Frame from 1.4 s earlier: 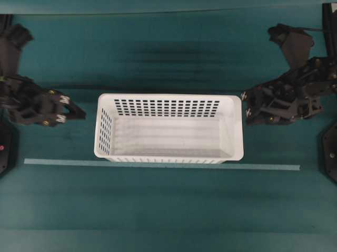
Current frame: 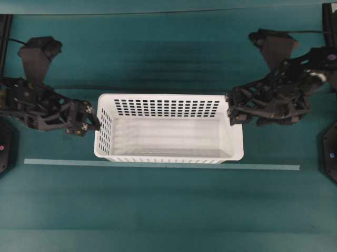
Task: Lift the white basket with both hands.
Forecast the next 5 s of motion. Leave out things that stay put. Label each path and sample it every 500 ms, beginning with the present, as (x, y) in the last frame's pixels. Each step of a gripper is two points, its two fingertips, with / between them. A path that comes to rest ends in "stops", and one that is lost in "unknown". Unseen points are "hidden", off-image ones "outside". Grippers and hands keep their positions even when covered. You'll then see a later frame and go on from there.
white perforated plastic basket: (169, 129) (169, 129) (169, 129) (168, 129) (167, 127) (167, 122) (166, 104) (168, 90) (171, 77) (173, 69) (172, 81)
robot's left gripper: (80, 122)/(109, 126) (93, 131)/(123, 134) (103, 135)/(132, 138) (114, 135)/(123, 136) (116, 135)/(122, 136) (116, 128)/(122, 129) (105, 108)/(111, 108) (106, 98)/(112, 98) (95, 78)/(101, 77) (94, 79)/(100, 78) (99, 92)/(106, 93)
robot's right gripper: (225, 122)/(256, 122) (206, 130)/(236, 133) (207, 134)/(237, 137) (214, 136)/(225, 137) (216, 136)/(222, 137) (219, 130)/(226, 130) (226, 119)/(234, 120) (234, 108)/(242, 109) (239, 90)/(248, 91) (246, 86)/(255, 87) (241, 98)/(250, 98)

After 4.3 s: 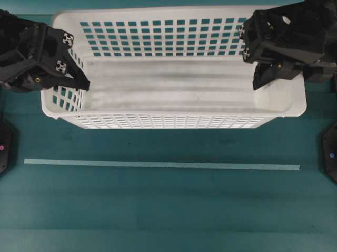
white perforated plastic basket: (173, 69) (173, 74) (170, 94) (168, 113) (168, 124) stops
robot's left gripper: (94, 78)/(101, 77) (97, 81)/(103, 81) (103, 105)/(110, 106) (113, 121)/(119, 122) (115, 129)/(119, 130) (118, 131)/(121, 132) (120, 132)/(123, 133) (120, 134)/(122, 134) (120, 134)/(123, 134) (117, 134)/(129, 136) (109, 134)/(139, 138)
robot's right gripper: (246, 86)/(255, 87) (246, 88)/(256, 88) (228, 111)/(236, 111) (220, 125)/(227, 125) (217, 137)/(224, 137) (215, 140)/(222, 139) (218, 141)/(224, 141) (218, 141)/(224, 141) (215, 140)/(221, 140) (199, 138)/(225, 135) (195, 135)/(224, 133)

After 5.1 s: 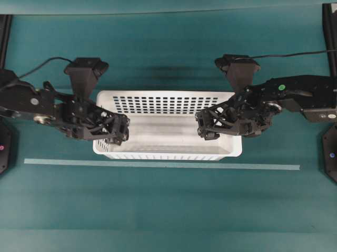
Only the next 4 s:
robot's left gripper: (108, 133)/(138, 137) (105, 129)/(134, 133) (96, 127)/(126, 130) (89, 124)/(118, 127) (75, 111)/(93, 115) (64, 89)/(61, 112) (68, 103)/(64, 136) (54, 87)/(40, 134) (34, 82)/(16, 130)
robot's right gripper: (195, 135)/(224, 133) (198, 131)/(227, 128) (203, 131)/(232, 129) (220, 134)/(251, 132) (214, 123)/(243, 120) (209, 126)/(218, 109) (226, 142)/(226, 106) (246, 144)/(240, 99) (269, 143)/(260, 98)

